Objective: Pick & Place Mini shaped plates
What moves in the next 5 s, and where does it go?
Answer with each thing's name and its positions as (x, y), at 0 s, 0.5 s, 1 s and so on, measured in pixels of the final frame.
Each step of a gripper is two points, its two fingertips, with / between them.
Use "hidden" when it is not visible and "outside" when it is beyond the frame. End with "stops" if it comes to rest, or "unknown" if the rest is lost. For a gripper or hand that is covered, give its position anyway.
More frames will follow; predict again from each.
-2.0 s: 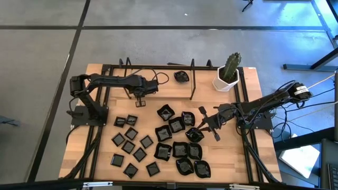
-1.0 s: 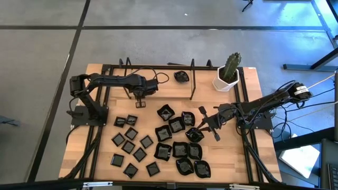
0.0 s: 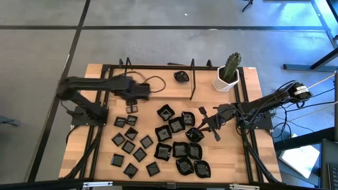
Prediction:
robot's left gripper: (131, 93)/(132, 99) (133, 84)/(134, 85) (133, 93)/(133, 93) (130, 98)/(130, 98) (133, 100)/(133, 100) stops
robot's right gripper: (195, 132)/(194, 131) (195, 132)/(194, 131) (194, 130)/(193, 129) (193, 128)/(193, 127) (191, 124)/(191, 123) (170, 127)/(170, 127) (151, 148)/(149, 145) (151, 153)/(146, 148) (148, 152)/(145, 147) (147, 149)/(144, 145) (148, 146)/(145, 142)

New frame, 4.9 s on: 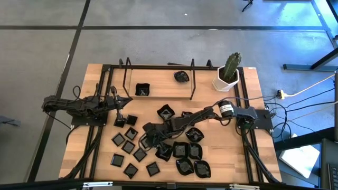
small black square plate: (146, 142) (146, 142) (146, 142) (146, 142) (146, 141) (145, 139) (145, 137) (144, 135) (148, 128) (153, 106) (159, 85)
robot's right gripper: (148, 147)/(144, 142) (148, 147)/(145, 142) (145, 139)/(142, 134) (146, 140)/(142, 135) (144, 140)/(141, 136) (145, 141)/(142, 136) (143, 136)/(143, 136) (142, 129)/(142, 129) (147, 128)/(147, 128) (153, 99)/(153, 99) (159, 77)/(159, 77)

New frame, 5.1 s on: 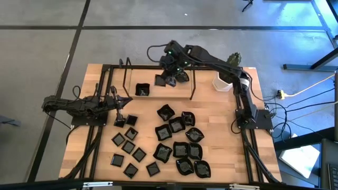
robot's right gripper: (162, 74)/(162, 74) (166, 75)/(166, 75) (165, 77)/(165, 77) (165, 80)/(165, 80) (165, 81)/(165, 78) (161, 81)/(162, 77) (169, 100)/(168, 100) (179, 136)/(179, 136) (194, 168)/(194, 168) (197, 166)/(197, 166) (194, 129)/(194, 129)

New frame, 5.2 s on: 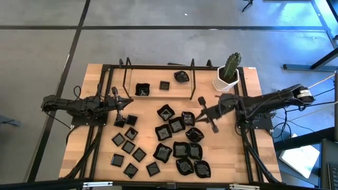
robot's right gripper: (192, 122)/(192, 122) (194, 121)/(194, 121) (194, 111)/(194, 111) (191, 109)/(191, 109) (190, 109)/(190, 109) (190, 113)/(190, 112) (191, 115)/(191, 115) (189, 108)/(189, 108) (189, 110)/(189, 110) (189, 112)/(189, 112) (188, 109)/(188, 108)

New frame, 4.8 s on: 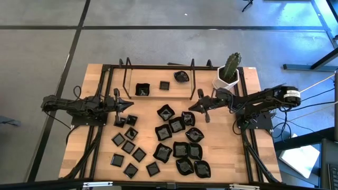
robot's right gripper: (188, 109)/(188, 108) (188, 113)/(188, 112) (182, 117)/(182, 116) (181, 121)/(181, 120) (204, 131)/(204, 130) (203, 133)/(204, 127) (207, 160)/(207, 152) (207, 166)/(208, 159) (206, 168)/(207, 161) (206, 166)/(206, 160) (208, 164)/(208, 164)

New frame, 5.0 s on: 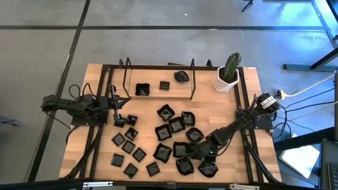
black leaf-shaped plate: (208, 169) (200, 161) (181, 120) (179, 89) (178, 71) (181, 73) (182, 77) stops
robot's right gripper: (208, 164)/(208, 164) (201, 160)/(201, 160) (181, 105)/(181, 105) (179, 65)/(179, 65) (182, 64)/(182, 64) (185, 65)/(185, 65) (184, 69)/(185, 68) (178, 63)/(180, 61) (181, 76)/(181, 76) (209, 100)/(209, 100) (206, 112)/(206, 112)

